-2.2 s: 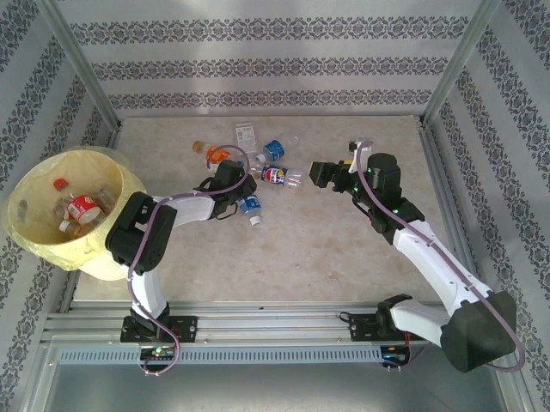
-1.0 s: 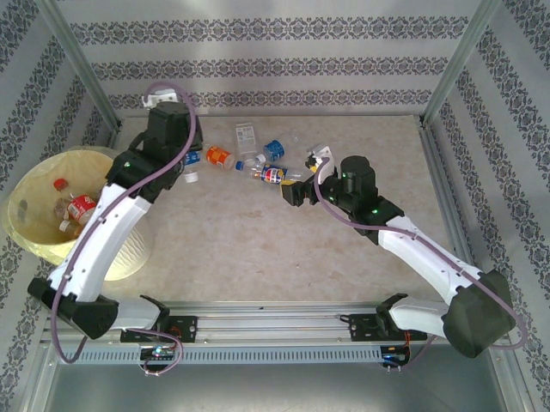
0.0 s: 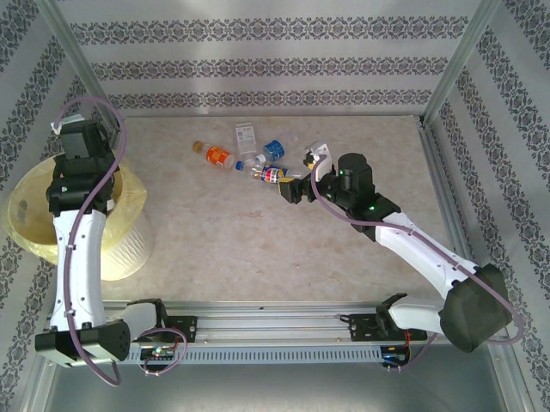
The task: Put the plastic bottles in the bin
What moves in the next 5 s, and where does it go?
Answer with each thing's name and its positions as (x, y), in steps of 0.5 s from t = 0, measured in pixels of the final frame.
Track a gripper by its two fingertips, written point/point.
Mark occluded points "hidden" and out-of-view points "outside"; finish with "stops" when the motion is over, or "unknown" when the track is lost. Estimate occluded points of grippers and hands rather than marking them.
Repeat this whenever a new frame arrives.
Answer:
small blue-label water bottle: (104, 178) (107, 192) (107, 192) hidden (107, 192) stops
orange-label bottle: (215, 154) (215, 154) (215, 154) (215, 154) (215, 154) (215, 154) (215, 154) (216, 154) (213, 156) (209, 150) (213, 133)
robot's left gripper: (72, 160)/(96, 151) (78, 163)/(110, 149) (104, 154)/(137, 135) (156, 142)/(190, 130) (199, 140)/(231, 130) (211, 149)/(237, 135) (200, 157)/(219, 138) (203, 163)/(219, 148) (206, 165)/(218, 155) (199, 154)/(212, 145) (207, 136)/(222, 128)
robot's right gripper: (280, 180)/(303, 163) (280, 180)/(303, 163) (284, 175)/(309, 163) (295, 172)/(321, 167) (305, 173)/(331, 173) (312, 172)/(338, 173) (317, 175)/(345, 176) (323, 175)/(352, 175) (323, 175)/(352, 175) (320, 178)/(348, 176) (302, 175)/(328, 169)

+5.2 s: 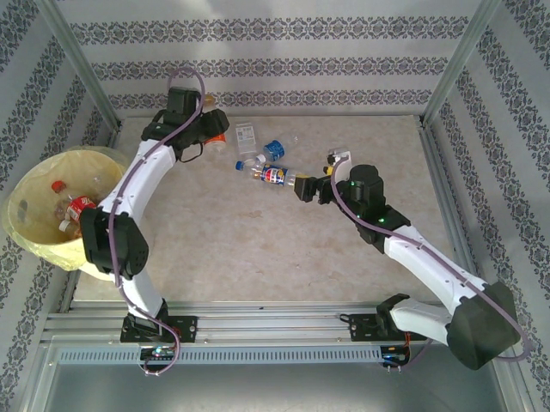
orange-label bottle: (214, 126) (182, 112) (116, 118) hidden (36, 194) hidden hidden (64, 231) stops
Pepsi bottle with blue cap: (271, 174) (271, 174) (271, 174) (271, 174) (271, 174) (271, 174) (271, 174) (271, 174) (271, 174) (270, 170) (270, 163)
robot's left gripper: (207, 129)/(223, 122) (176, 113)/(195, 108) (102, 122)/(124, 114) (53, 155)/(77, 147) (27, 202)/(53, 193) (15, 203)/(57, 184) (49, 186)/(82, 160) (114, 156)/(147, 139) (163, 139)/(195, 128) (176, 131)/(206, 120) (175, 132)/(205, 121)
robot's right gripper: (297, 177)/(323, 169) (290, 170)/(316, 162) (287, 165)/(312, 157) (280, 153)/(305, 145) (275, 152)/(299, 145) (275, 152)/(300, 145) (281, 160)/(306, 148) (292, 174)/(314, 158) (291, 183)/(305, 162) (284, 189)/(293, 169) (286, 190)/(291, 177)

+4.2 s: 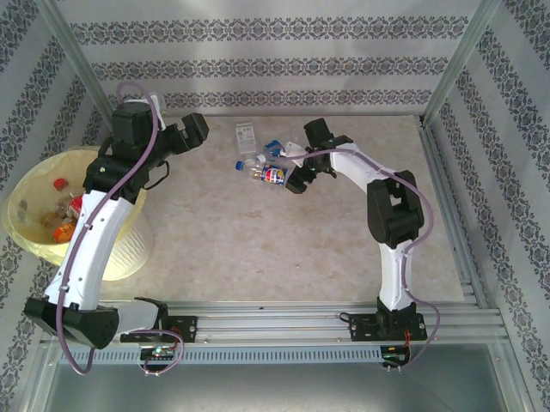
Pepsi bottle with blue cap: (271, 174) (270, 167) (269, 160) (276, 154) (274, 155) (269, 156) (266, 156) (260, 154) (228, 153) (182, 152) (143, 150)
robot's left gripper: (170, 134)/(201, 123) (176, 130)/(206, 120) (176, 134)/(206, 122) (207, 141)/(231, 129) (245, 153)/(268, 143) (260, 150)/(281, 141) (263, 149)/(276, 144) (254, 144)/(269, 139) (227, 136)/(244, 131) (171, 128)/(195, 125) (91, 125)/(122, 120)
robot's right gripper: (290, 185)/(302, 165) (283, 192)/(290, 174) (288, 188)/(293, 175) (281, 173)/(293, 165) (268, 183)/(279, 178) (263, 182)/(274, 177) (260, 184)/(276, 176) (277, 180)/(297, 165) (295, 169)/(322, 155) (296, 163)/(324, 151) (292, 158)/(319, 147)

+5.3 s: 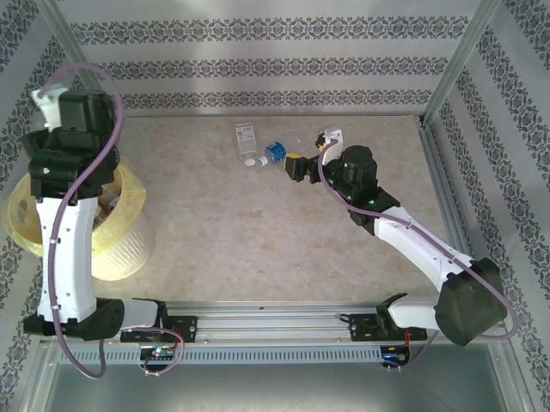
blue-label bottle with white cap: (280, 150) (280, 150) (280, 150) (280, 150) (280, 150) (280, 150) (280, 150) (280, 150) (281, 157) (282, 167) (283, 193)
robot's left gripper: (36, 140)/(66, 131) (2, 181)/(29, 168) (32, 192)/(62, 179) (47, 187)/(86, 171) (81, 163)/(118, 148) (146, 137)/(180, 126) (178, 140)/(208, 130) (184, 142)/(213, 132) (204, 146)/(230, 136) (239, 155)/(265, 158) (262, 183)/(285, 193)
robot's right gripper: (288, 154)/(315, 144) (283, 152)/(310, 140) (270, 159)/(296, 143) (271, 159)/(298, 144) (273, 160)/(300, 146) (284, 149)/(311, 143) (295, 135)/(319, 147) (294, 129)/(312, 146) (287, 137)/(302, 153) (288, 152)/(300, 164) (288, 175)/(304, 190)

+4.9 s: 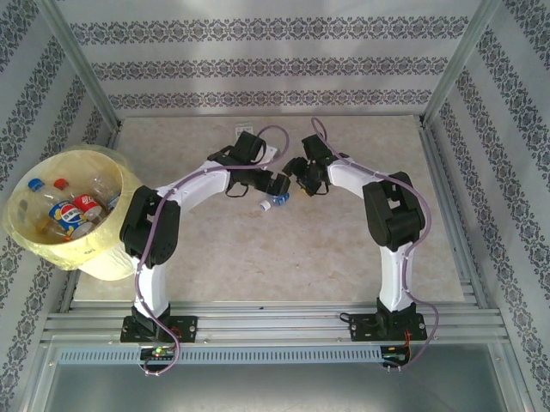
blue-label bottle with white cap: (284, 192) (281, 194) (278, 193) (275, 190) (266, 173) (242, 156) (179, 153) hidden (82, 178) (82, 189) (95, 204)
robot's left gripper: (261, 177)/(284, 186) (266, 183)/(288, 198) (274, 181)/(289, 196) (274, 182)/(286, 192) (262, 167)/(278, 174) (235, 147)/(255, 151) (172, 137)/(196, 136) (86, 149)/(113, 141) (52, 182)/(75, 169) (54, 190)/(75, 177) (52, 188)/(86, 165)
robot's right gripper: (288, 173)/(302, 187) (306, 154)/(321, 176) (349, 160)/(362, 185) (361, 156)/(381, 176) (338, 149)/(358, 158) (295, 158)/(318, 152) (293, 148)/(317, 140) stops

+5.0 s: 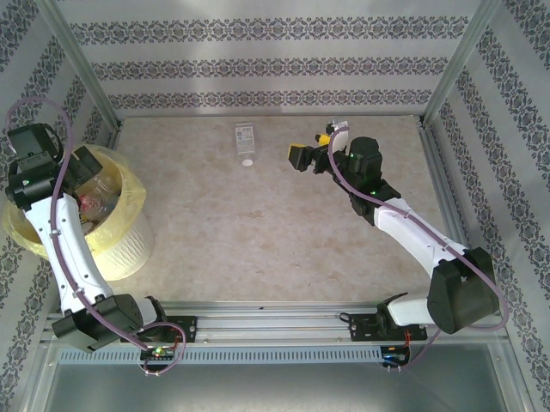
blue-label bottle with white cap: (95, 204) (101, 208) (101, 207) (101, 207) (101, 206) (103, 205) (103, 205) (107, 201) stops
clear square bottle with white label: (246, 142) (246, 142) (246, 142) (246, 142) (246, 142) (246, 142) (246, 142) (248, 140) (246, 140) (237, 175) (238, 185)
robot's left gripper: (53, 188)/(86, 165) (95, 189)/(118, 165) (87, 176)/(112, 150) (146, 146)/(179, 133) (231, 135)/(264, 135) (248, 131)/(278, 133) (229, 140)/(255, 140) (229, 140)/(255, 137) (233, 144)/(254, 141) (227, 179)/(247, 176) (229, 186)/(245, 183)
robot's right gripper: (291, 145)/(315, 138) (288, 147)/(312, 139) (286, 147)/(311, 139) (302, 150)/(329, 145) (332, 163)/(362, 163) (347, 169)/(377, 172) (349, 171)/(380, 174) (349, 172)/(380, 176) (349, 172)/(380, 176) (348, 173)/(378, 178) (342, 173)/(371, 178)

